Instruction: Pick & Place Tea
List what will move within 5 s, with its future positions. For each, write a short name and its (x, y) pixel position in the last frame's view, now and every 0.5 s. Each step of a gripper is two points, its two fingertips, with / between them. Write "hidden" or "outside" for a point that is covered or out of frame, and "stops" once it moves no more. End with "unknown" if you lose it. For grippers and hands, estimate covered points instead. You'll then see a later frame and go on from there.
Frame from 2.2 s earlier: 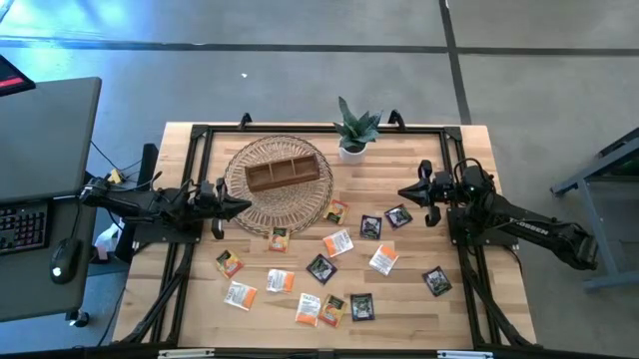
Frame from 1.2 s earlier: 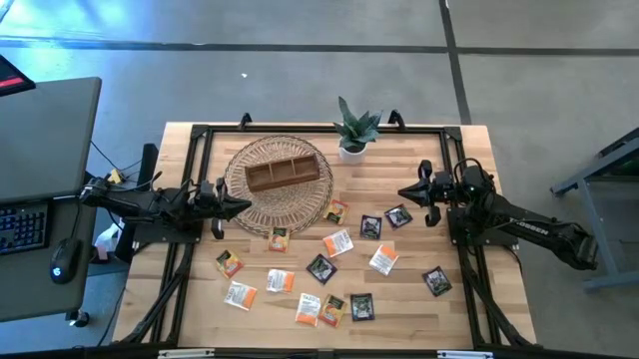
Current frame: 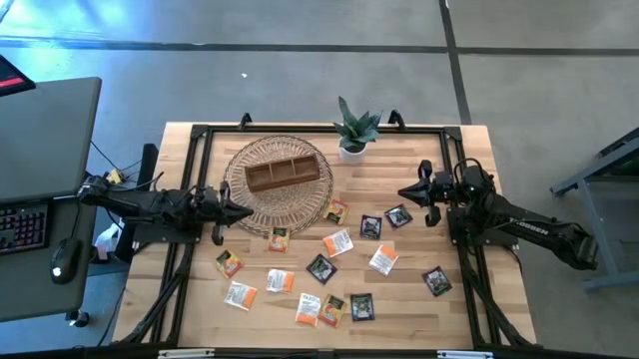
robot's left gripper: (253, 212)/(253, 212) (259, 213)/(259, 219) (265, 214)/(267, 223) (265, 218)/(269, 226) (269, 220)/(273, 228) (270, 222)/(274, 230) (272, 224)/(275, 232) stops
robot's right gripper: (397, 193)/(397, 192) (397, 193)/(397, 192) (397, 192)/(397, 191) (397, 191)/(397, 190) (397, 191)/(397, 190) (397, 189)/(397, 188) (389, 178)/(389, 178) (329, 183)/(329, 182) (303, 183)/(303, 182) (314, 203)/(314, 202) (312, 202)/(312, 201)

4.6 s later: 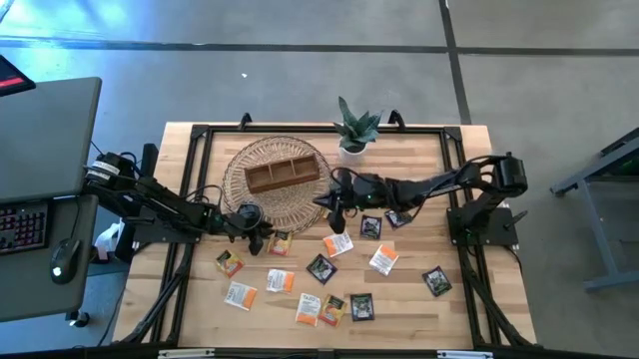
yellow and red tea packet: (280, 242) (280, 242) (280, 242) (279, 244) (280, 244) (284, 242) (285, 242) (286, 242) (286, 243) (286, 243) (285, 230)
robot's right gripper: (312, 202)/(313, 201) (312, 201)/(312, 201) (296, 225)/(297, 222) (288, 235)/(290, 229) (286, 239)/(287, 235) (285, 238)/(286, 233) (283, 236)/(284, 232) (286, 232)/(286, 227) (286, 233)/(287, 226) (287, 235)/(288, 227) (286, 224)/(286, 224)

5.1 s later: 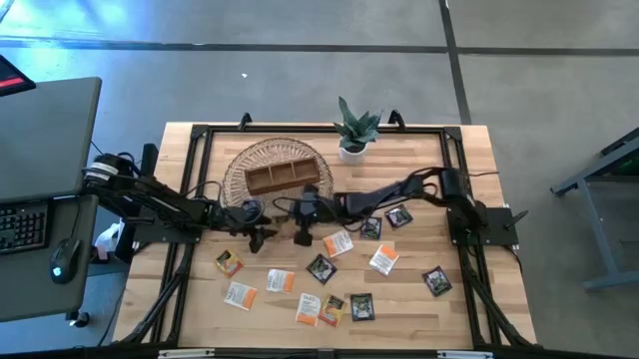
yellow and red tea packet: (285, 225) (283, 180) (282, 170) stops
robot's right gripper: (287, 212)/(287, 212) (288, 164)/(288, 164) (285, 164)/(285, 164) (287, 161)/(287, 159) (283, 169)/(284, 162) (288, 191)/(289, 184) (303, 217)/(304, 210) (317, 225)/(318, 218) (331, 204)/(333, 198) (336, 205)/(338, 200) (337, 209)/(339, 204)

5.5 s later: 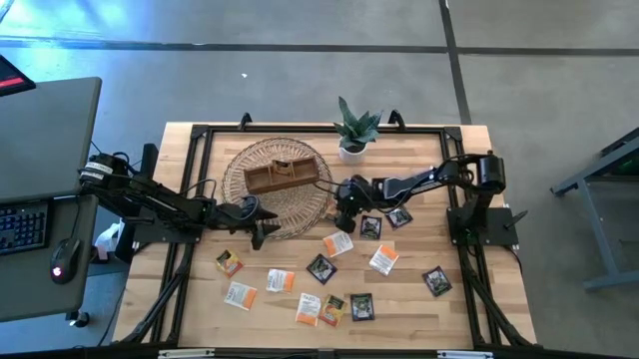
yellow and red tea packet: (334, 214) (318, 212) (302, 195) (289, 181) (288, 179) (287, 175) (280, 169) hidden hidden hidden hidden
robot's left gripper: (278, 217)/(282, 227) (280, 212)/(284, 221) (282, 189)/(287, 199) (289, 184)/(295, 194) (290, 179)/(294, 184) (292, 180)/(293, 181) (282, 172)/(282, 172) (270, 172)/(270, 172) (272, 171)/(272, 171) stops
robot's right gripper: (343, 213)/(343, 212) (322, 201)/(322, 201) (306, 176)/(306, 175) (299, 176)/(299, 175) (296, 179)/(296, 179) (299, 183)/(301, 179) (315, 177)/(320, 170) (315, 180)/(318, 175) stops

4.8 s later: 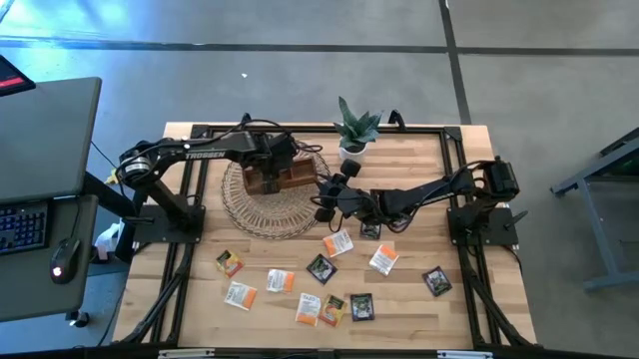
robot's left gripper: (273, 164)/(274, 170) (267, 163)/(267, 163) (267, 169)/(267, 169) (265, 166)/(265, 166) (267, 156)/(267, 164) (264, 148)/(266, 157) (258, 193)/(259, 198) (234, 235)/(234, 241) (230, 234)/(234, 243) (224, 244)/(229, 255) (223, 245)/(224, 248)
robot's right gripper: (315, 180)/(318, 175) (315, 180)/(318, 175) (314, 181)/(317, 175) (314, 181)/(316, 176) (313, 183)/(315, 178) (312, 184)/(315, 179) (317, 180)/(319, 175) (303, 189)/(305, 183) stops

